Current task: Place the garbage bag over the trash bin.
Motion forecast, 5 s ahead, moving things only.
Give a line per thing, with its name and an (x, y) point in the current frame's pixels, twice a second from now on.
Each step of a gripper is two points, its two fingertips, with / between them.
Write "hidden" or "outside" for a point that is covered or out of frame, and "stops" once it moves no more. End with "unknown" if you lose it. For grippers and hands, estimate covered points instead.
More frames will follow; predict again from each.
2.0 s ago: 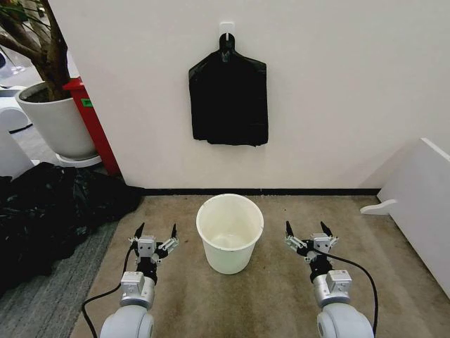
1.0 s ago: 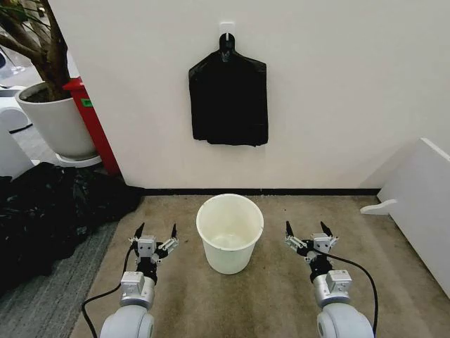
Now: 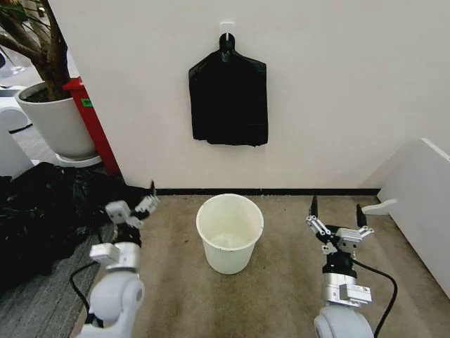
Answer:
robot's left gripper: (118, 183)/(148, 177) (120, 177)/(151, 174) (119, 183)/(149, 178) (111, 191)/(142, 185) (108, 193)/(139, 187) (105, 198)/(137, 191) (105, 203)/(137, 196) (105, 211)/(137, 205) (102, 214)/(135, 206) (104, 208)/(137, 200) (97, 232)/(130, 220)
robot's right gripper: (353, 203)/(316, 198) (328, 196)/(296, 195) (309, 169)/(280, 172) (268, 109)/(242, 108) (257, 70)/(232, 71) (248, 63)/(226, 64) (255, 55)/(234, 57) (249, 56)/(227, 59) (236, 74)/(212, 78) (230, 61)/(201, 62) (245, 58)/(219, 59)

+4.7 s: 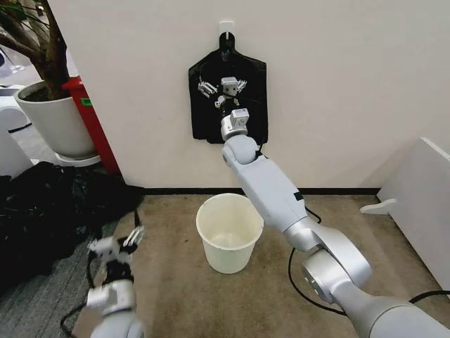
robot's left gripper: (100, 223)/(134, 213) (100, 234)/(132, 222) (95, 236)/(127, 223) (98, 236)/(129, 223) (97, 237)/(129, 224) (95, 239)/(127, 225) (94, 240)/(126, 226) (88, 242)/(121, 227) stops
robot's right gripper: (233, 65)/(205, 67) (248, 51)/(222, 52) (248, 52)/(223, 55) (234, 55)/(219, 58) (230, 55)/(219, 58) (228, 54)/(224, 55) (225, 55)/(225, 55) (210, 75)/(210, 75) (221, 58)/(217, 59) (238, 51)/(222, 55) (232, 56)/(228, 57)

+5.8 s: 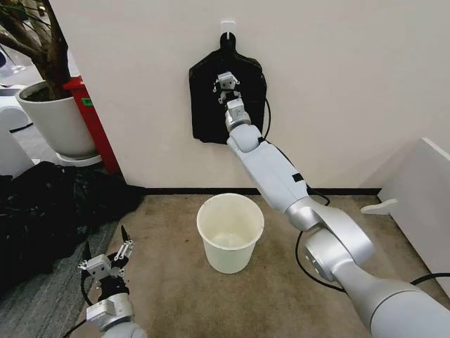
black garbage bag: (228, 97) (228, 97) (228, 97) (228, 97) (228, 97) (228, 97) (228, 97) (227, 96) (220, 95) (217, 98) (215, 102)
robot's right gripper: (221, 64)/(221, 64) (203, 85)/(203, 85) (211, 68)/(206, 70) (240, 54)/(221, 62) (241, 49)/(217, 61) (233, 51)/(224, 56) (224, 51)/(224, 51) (213, 66)/(213, 66) (188, 90)/(188, 90) (193, 117)/(193, 118) (196, 147)/(196, 147)

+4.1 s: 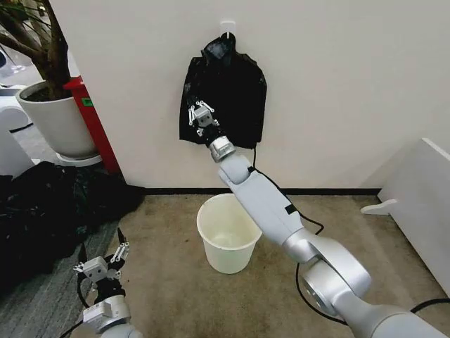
black garbage bag: (218, 94) (216, 99) (215, 103) (212, 115) (204, 161) (196, 206) (182, 220) (181, 238) (183, 247) (185, 248) (180, 249)
robot's left gripper: (84, 244)/(117, 230) (86, 244)/(119, 230) (85, 244)/(118, 229) (84, 241)/(117, 227) (87, 241)/(120, 227) (87, 242)/(119, 228) (96, 229)/(127, 218) (110, 191)/(136, 204) (122, 203)/(139, 224) (136, 205)/(155, 223) (138, 202)/(158, 216)
robot's right gripper: (187, 92)/(187, 92) (195, 125)/(195, 125) (197, 152)/(197, 152) (199, 166)/(199, 166) (210, 159)/(205, 163) (208, 174)/(206, 176) (205, 191)/(205, 191) (194, 191)/(194, 191) (184, 208)/(184, 208) (180, 204)/(179, 204) (172, 207)/(172, 207)

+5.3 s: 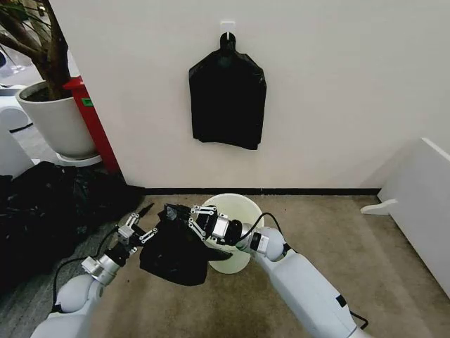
black garbage bag: (178, 251) (177, 250) (173, 230) (171, 214) (157, 220) (154, 218) (156, 215) (158, 216) (159, 216) (161, 214) (169, 205)
robot's left gripper: (151, 206)/(165, 216) (158, 209)/(160, 210) (151, 202)/(151, 202) (134, 192)/(134, 192) (140, 190)/(141, 190) (139, 183)/(139, 183) (140, 179)/(140, 178) (141, 181)/(141, 181) (140, 181)/(140, 181) (139, 180)/(139, 180) (135, 185)/(135, 185)
robot's right gripper: (169, 209)/(169, 209) (170, 211)/(170, 211) (193, 185)/(190, 190) (228, 152)/(210, 163) (243, 177)/(218, 185) (219, 196)/(192, 202) (197, 209)/(172, 232) (178, 217)/(160, 236) (182, 219)/(170, 231) (184, 216)/(184, 216) (196, 192)/(196, 192)

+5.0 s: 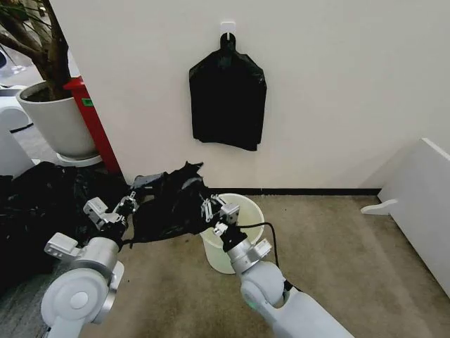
black garbage bag: (169, 205) (179, 193) (194, 189) (203, 185) (204, 183) (205, 181) (204, 180) (180, 186) (176, 190) (178, 192) (179, 197)
robot's left gripper: (135, 185)/(135, 185) (132, 192)/(132, 192) (138, 192)/(142, 189) (154, 207)/(167, 202) (165, 214)/(177, 210) (175, 210)/(180, 208) (172, 198)/(172, 198) (153, 177)/(153, 177) (148, 175)/(148, 175) (152, 178)/(152, 178) (152, 179)/(152, 179)
robot's right gripper: (196, 192)/(196, 192) (202, 163)/(202, 163) (208, 154)/(208, 154) (214, 137)/(214, 137) (210, 138)/(210, 138) (213, 132)/(213, 132) (226, 127)/(226, 127) (233, 159)/(223, 164) (242, 187)/(218, 187) (222, 211)/(196, 209) (227, 208)/(207, 207)

